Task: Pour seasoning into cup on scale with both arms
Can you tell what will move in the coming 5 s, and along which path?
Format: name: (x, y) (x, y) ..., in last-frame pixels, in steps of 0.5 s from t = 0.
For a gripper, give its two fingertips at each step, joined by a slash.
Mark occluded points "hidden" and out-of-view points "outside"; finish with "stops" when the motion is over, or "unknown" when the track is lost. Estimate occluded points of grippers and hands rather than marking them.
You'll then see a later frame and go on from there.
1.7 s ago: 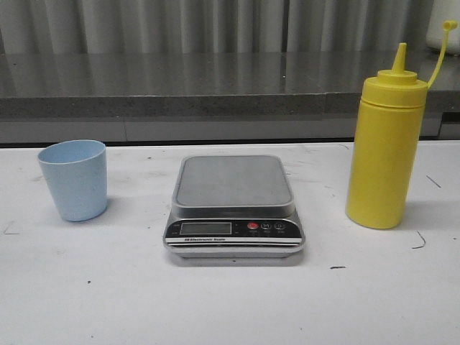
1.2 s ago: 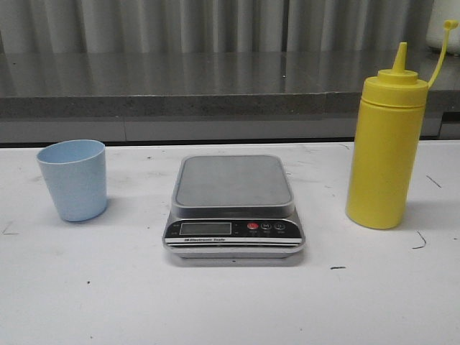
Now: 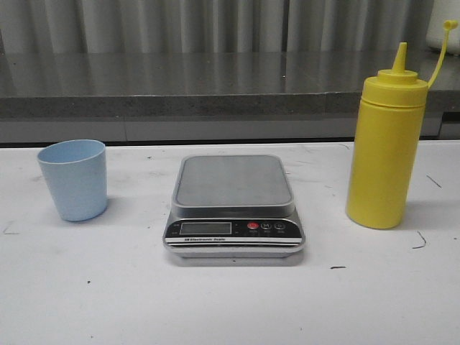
light blue cup: (74, 180) (74, 180) (74, 180) (76, 179) (113, 168) (172, 151) (231, 134) (229, 141) (228, 147) stops
robot's left gripper: outside outside (13, 128)/(54, 130) (46, 173)/(75, 176) (81, 123)/(83, 123) (201, 83)/(202, 83) (213, 127)/(214, 127) (210, 136)/(212, 137) (195, 133)/(222, 136) outside outside

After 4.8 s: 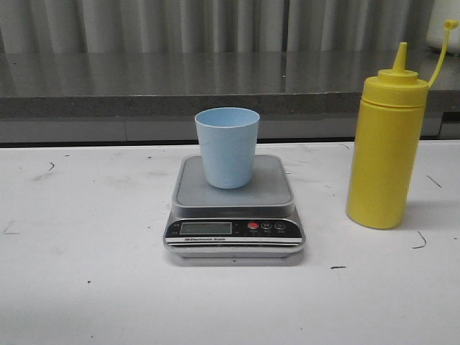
yellow squeeze bottle: (386, 146) (386, 146) (386, 146) (386, 146) (386, 146) (386, 146) (386, 146) (387, 144) (386, 118) (363, 75) (339, 65)
robot's right gripper: outside outside outside outside (440, 104)/outside (374, 147)/(433, 137) (357, 154)/(412, 146) (339, 158)/(381, 153) (340, 132)/(380, 123) (326, 91)/(352, 66) (328, 105)/(329, 70)

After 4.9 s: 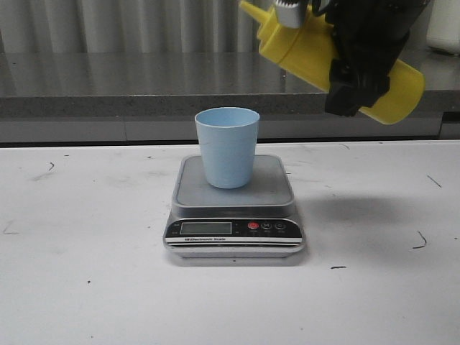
yellow squeeze bottle: (339, 65) (336, 68) (325, 46) (335, 50) (387, 56) (433, 84) (422, 101) (411, 119) (405, 130) stops
robot's right gripper: (325, 97)/(330, 63) (338, 87)/(324, 52) (330, 63)/(310, 29) (327, 78)/(341, 40) (364, 74)/(401, 47) (387, 108)/(427, 97) (360, 131)/(390, 121) (351, 134)/(381, 125) (357, 144)/(393, 135) (372, 151)/(417, 143) (431, 146)/outside

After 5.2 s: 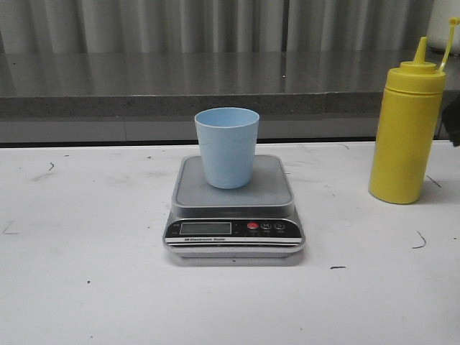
robot's right gripper: (450, 108)/outside outside outside outside outside outside outside outside outside outside outside

